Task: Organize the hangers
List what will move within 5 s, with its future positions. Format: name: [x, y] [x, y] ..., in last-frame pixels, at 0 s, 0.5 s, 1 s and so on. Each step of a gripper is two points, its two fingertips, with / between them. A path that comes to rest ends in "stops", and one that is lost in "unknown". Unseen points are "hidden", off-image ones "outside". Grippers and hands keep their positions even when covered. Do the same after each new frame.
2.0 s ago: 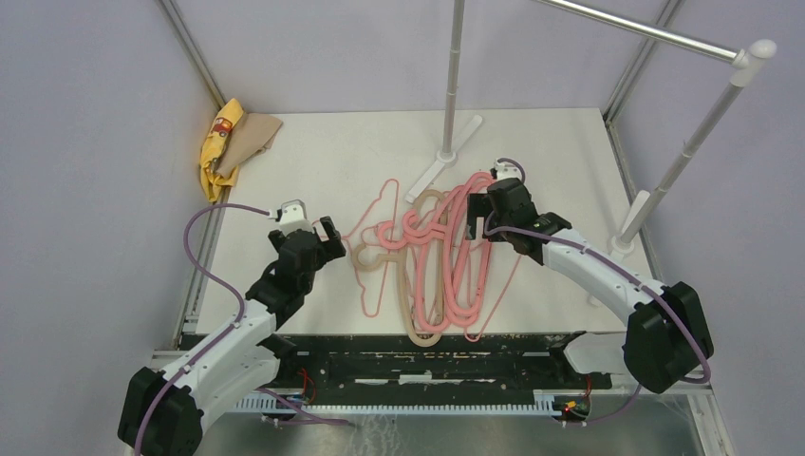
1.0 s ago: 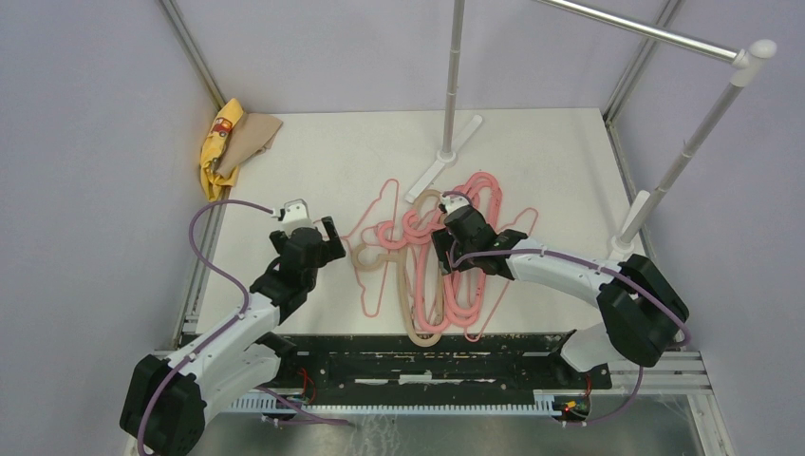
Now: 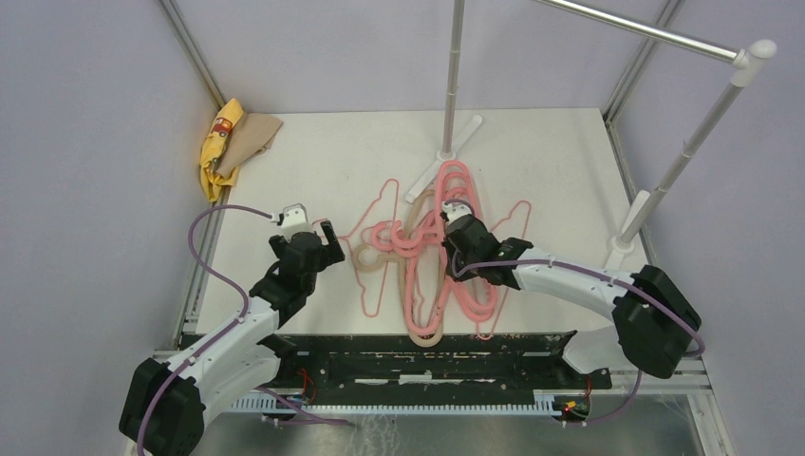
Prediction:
thick pink plastic hanger: [454, 236] [466, 202] [505, 99] [490, 63] [488, 53] [482, 47] [477, 50] [476, 54] [472, 57] [468, 58] [465, 57]
robot's right gripper: [450, 270]/[451, 269] [454, 231]/[456, 231] [465, 126]/[466, 127] [462, 88]/[463, 88] [458, 66]/[459, 66] [460, 51]/[460, 52] [455, 68]/[462, 77] [471, 96]/[492, 108] [446, 250]/[471, 248] [445, 291]/[466, 285] [456, 286]/[459, 285]

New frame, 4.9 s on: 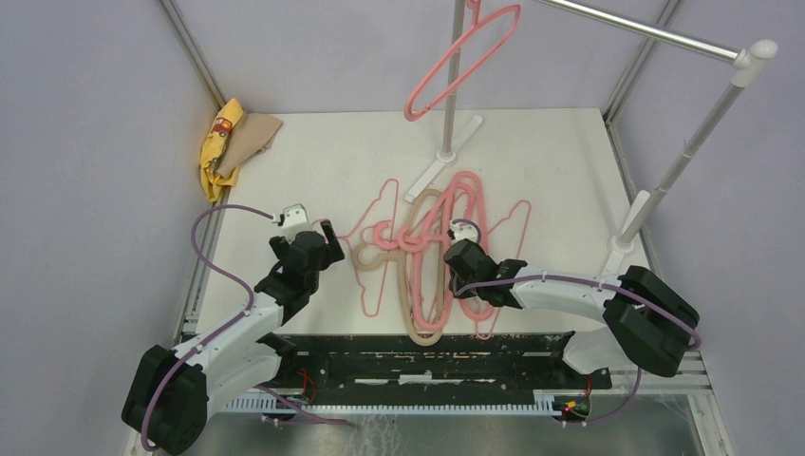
thick pink plastic hanger: [457, 243] [469, 228] [510, 148] [532, 80] [527, 59] [510, 56] [497, 54] [498, 58] [494, 64] stops
robot's left gripper: [300, 249]/[332, 239] [300, 250]/[333, 240] [300, 251]/[333, 241] [300, 254]/[332, 244] [300, 254]/[332, 244] [301, 249]/[333, 238] [307, 239]/[340, 229] stops
robot's right gripper: [453, 285]/[457, 285] [461, 278]/[464, 277] [476, 197]/[479, 198] [488, 117]/[491, 119] [481, 78]/[484, 80] [475, 73]/[477, 75] [464, 69]/[466, 71] [470, 97]/[491, 113] [451, 193]/[479, 197] [413, 287]/[434, 281] [420, 286]/[424, 285]

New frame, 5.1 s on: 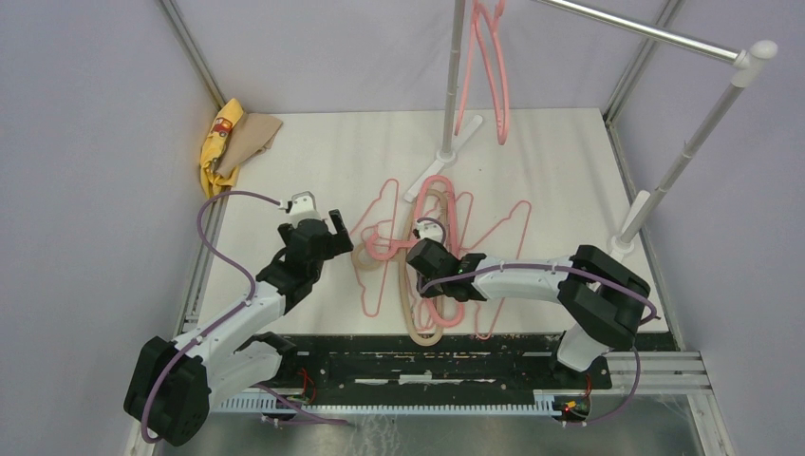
thick pink plastic hanger: [474, 63] [475, 63] [472, 63] [467, 60] [457, 57] [457, 55] [459, 53] [463, 51] [470, 57] [472, 56] [462, 54]
thick pink plastic hanger: [493, 68] [485, 67] [485, 66] [482, 64] stops
thick pink plastic hanger: [425, 249] [482, 216] [525, 193] [537, 150] [527, 94] [517, 70] [506, 62] [490, 58] stops
robot's right gripper: [421, 285]/[423, 285] [447, 262]/[449, 262] [495, 250]/[498, 250] [491, 196]/[494, 196] [486, 135]/[488, 136] [486, 92]/[487, 94] [483, 71]/[484, 73] [480, 77]/[487, 95] [463, 151]/[484, 160] [401, 301]/[424, 291] [390, 304]/[411, 294]

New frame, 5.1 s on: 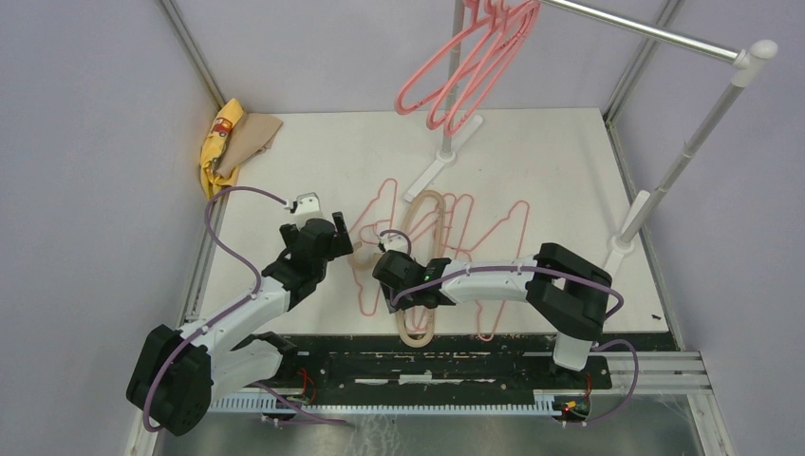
beige plastic hanger: [410, 266] [414, 263] [416, 262] [416, 261] [416, 242] [492, 210] [512, 164] [530, 110] [529, 73] [512, 67] [508, 64]
robot's right gripper: [391, 302]/[407, 295] [398, 296]/[410, 292] [406, 292]/[411, 290] [409, 291]/[411, 291] [416, 275]/[416, 275] [482, 253]/[482, 253] [499, 195]/[499, 195] [487, 145]/[487, 145] [504, 90]/[504, 90] [498, 80]/[498, 80] [495, 75]/[497, 81]

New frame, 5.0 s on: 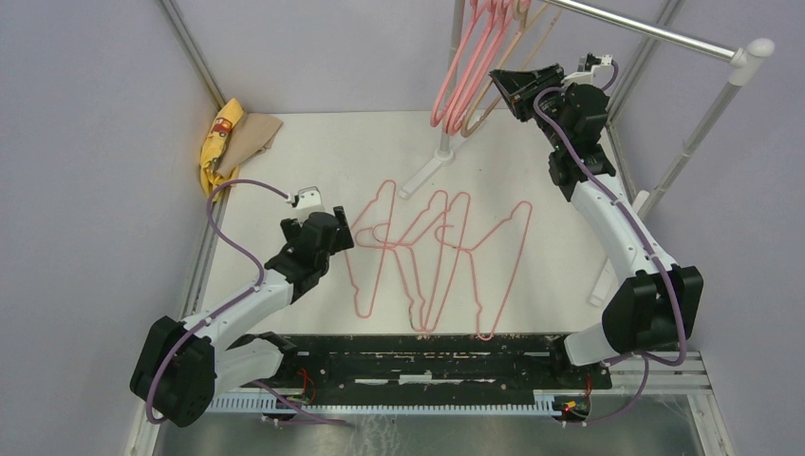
thin pink wire hanger: [491, 261] [491, 261] [491, 261] [491, 261] [490, 261] [488, 263] [484, 262] [501, 247] [521, 200] [537, 134] [546, 93]
robot's right gripper: [495, 73]/[497, 77] [499, 108]/[513, 127] [453, 234]/[473, 236] [467, 267]/[480, 268] [466, 265]/[478, 265] [470, 256]/[470, 256] [467, 251]/[467, 251] [492, 236]/[492, 236] [513, 174]/[513, 174] [536, 101]/[536, 101] [539, 64]/[539, 64]

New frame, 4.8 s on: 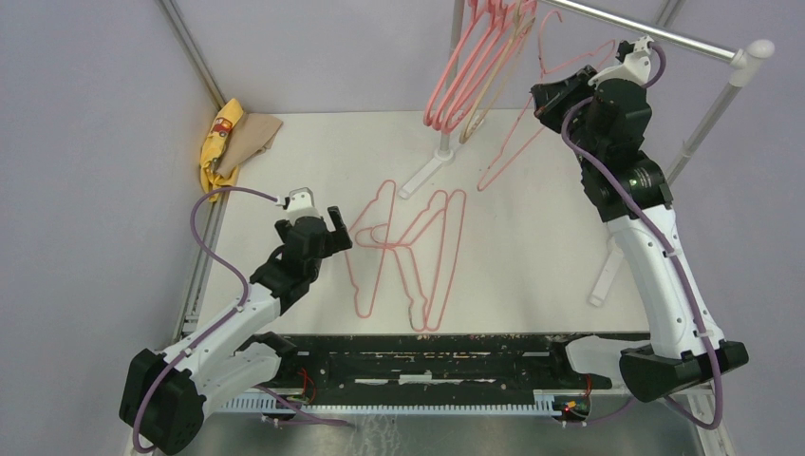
thin pink wire hanger: [547, 102] [545, 83] [543, 70] [537, 74] [529, 79] [522, 77] [524, 77] stops
thin pink wire hanger: [426, 254] [426, 254] [426, 254] [426, 254] [426, 254] [426, 254] [426, 254] [429, 252] [431, 252] [437, 257] [448, 259]
robot's right gripper: [537, 86]/[537, 86] [538, 59]/[538, 59] [539, 48]/[539, 48] [528, 53]/[533, 59] [536, 101]/[557, 116] [449, 236]/[467, 234] [393, 274]/[408, 267] [396, 260]/[409, 255] [397, 256]/[397, 256] [400, 257]/[400, 257] [390, 255]/[390, 255]

